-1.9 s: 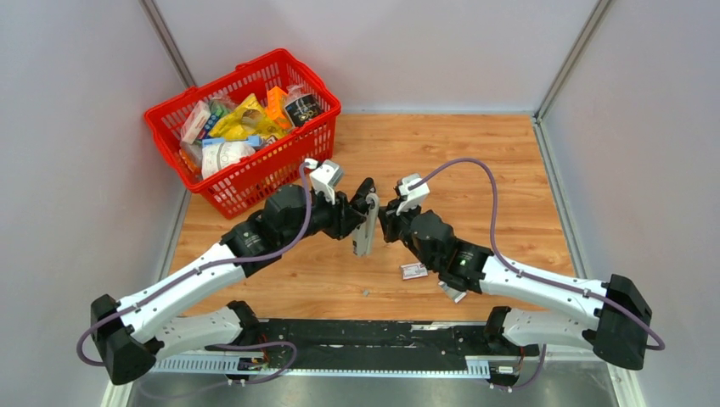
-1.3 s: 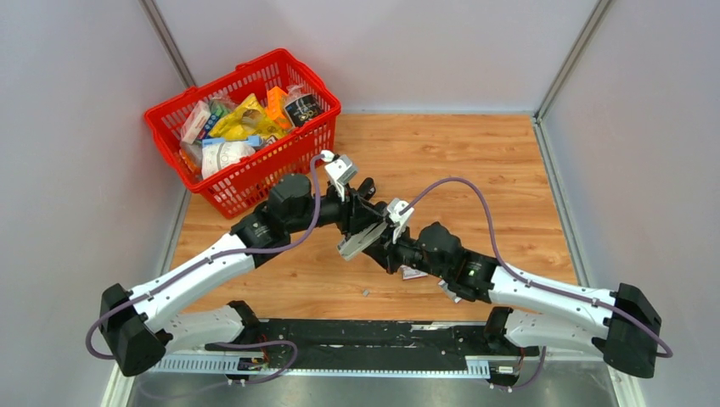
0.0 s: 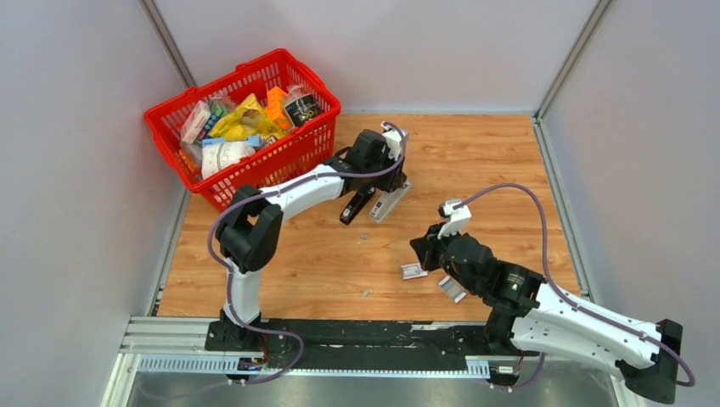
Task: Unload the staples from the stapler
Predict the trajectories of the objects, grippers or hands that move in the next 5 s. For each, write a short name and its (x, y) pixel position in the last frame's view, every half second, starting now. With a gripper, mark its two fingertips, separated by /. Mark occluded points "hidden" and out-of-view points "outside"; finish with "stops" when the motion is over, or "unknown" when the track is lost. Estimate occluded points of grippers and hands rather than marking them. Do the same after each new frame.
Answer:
robot's left gripper: (395, 180)/(402, 184) (396, 177)/(402, 180) (394, 177)/(402, 180) (386, 171)/(406, 181) (361, 169)/(386, 177) (345, 209)/(366, 217) (342, 220)/(362, 228) (344, 224)/(363, 233) stops
robot's right gripper: (412, 241)/(412, 241) (415, 245)/(416, 244) (416, 244)/(421, 243) (415, 246)/(427, 245) (424, 256)/(442, 257) (443, 273)/(458, 277) (453, 290)/(464, 293) (470, 298)/(470, 298) (464, 297)/(464, 297) stops

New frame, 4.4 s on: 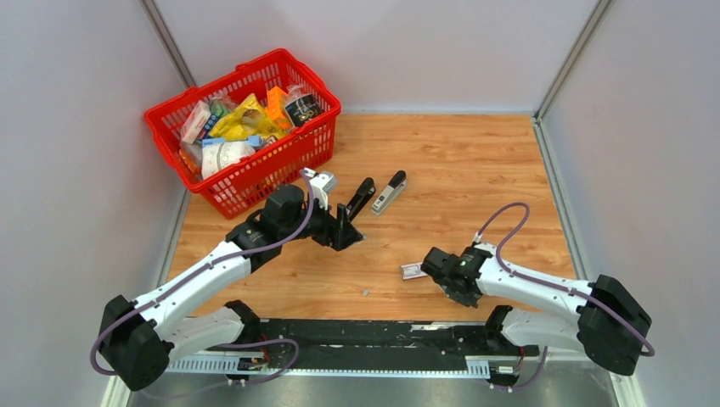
white and red staple box sleeve: (414, 271) (414, 271) (414, 271) (406, 268) (396, 265) stops
small tray of staples: (452, 289) (452, 289) (449, 287) (433, 275) (422, 267) stops
robot's left gripper: (342, 226)/(362, 236) (342, 226)/(361, 237) (342, 227)/(361, 237) (340, 227)/(360, 237) (331, 229)/(352, 239) (321, 233)/(343, 242) (309, 229)/(333, 239) (301, 230)/(326, 239) stops
robot's right gripper: (463, 298)/(463, 298) (464, 299)/(464, 299) (462, 293)/(462, 293) (447, 277)/(447, 277) (435, 258)/(435, 258) (423, 237)/(438, 237) (379, 236)/(397, 229) (357, 239)/(372, 224) (352, 238)/(363, 222) (357, 242)/(367, 227) (360, 239)/(367, 229)

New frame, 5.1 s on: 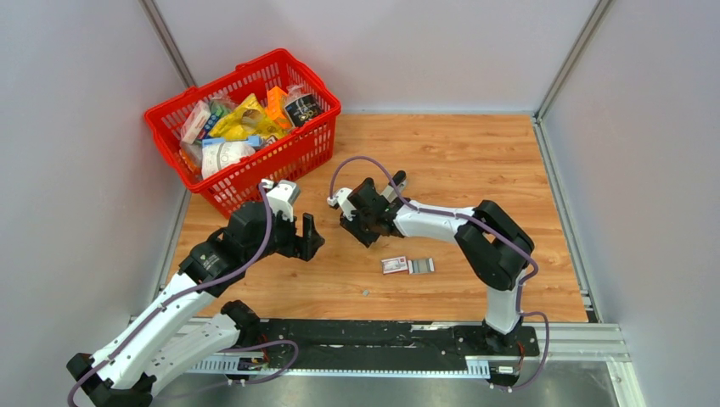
robot's right gripper: (361, 238)/(367, 230) (361, 237)/(363, 235) (371, 241)/(373, 239) (404, 243)/(406, 242) (422, 257)/(425, 256) (423, 265)/(426, 264) (421, 263)/(425, 262) (418, 260)/(425, 259) (412, 253)/(422, 251) (375, 277)/(387, 269) (359, 295)/(372, 283)

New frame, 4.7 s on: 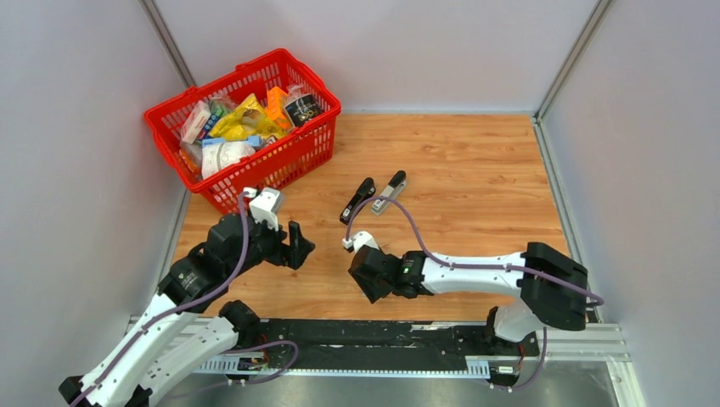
robot's right gripper: (367, 290)/(379, 279) (358, 299)/(370, 286) (359, 299)/(368, 289) (362, 295)/(367, 290) (369, 289)/(372, 287) (397, 277)/(400, 275) (420, 264)/(424, 263) (420, 262)/(423, 261) (417, 262)/(424, 261) (424, 254)/(434, 253) (436, 258)/(444, 258)

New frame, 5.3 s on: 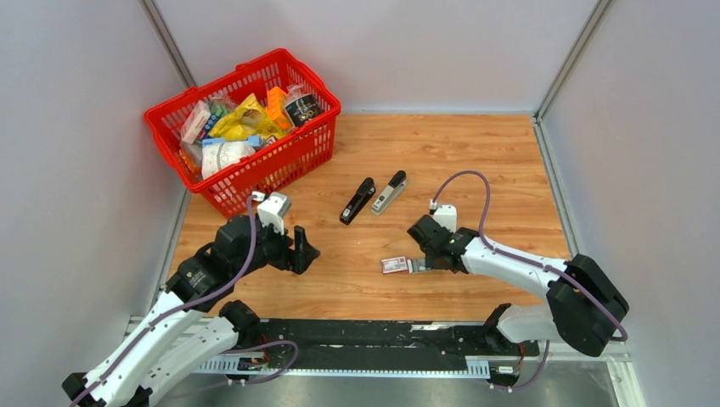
robot's left gripper: (294, 241)/(319, 251) (298, 242)/(322, 252) (298, 242)/(322, 252) (298, 242)/(322, 252) (298, 242)/(322, 252) (298, 242)/(322, 252) (304, 245)/(327, 255) (316, 255)/(334, 261) (331, 262)/(336, 263) (348, 268)/(348, 268) (363, 268)/(363, 268)

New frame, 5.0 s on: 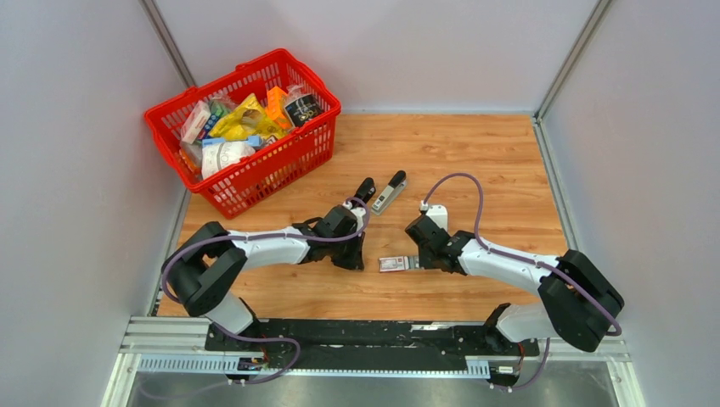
small tray of staples: (416, 263) (415, 262) (415, 262) (413, 261) (410, 260) (407, 261) hidden hidden (401, 265) hidden hidden
robot's left gripper: (363, 268)/(363, 268) (374, 265)/(374, 265) (379, 263)/(379, 263) (380, 263)/(380, 263) stops
robot's right gripper: (427, 258)/(427, 258) (426, 258)/(426, 258) (425, 257)/(425, 257) (423, 256)/(423, 256) (417, 256)/(417, 256) (407, 259)/(407, 259) (407, 260)/(409, 260) (417, 260)/(419, 260) (418, 262)/(418, 262) (411, 264)/(411, 264) (409, 264)/(409, 264)

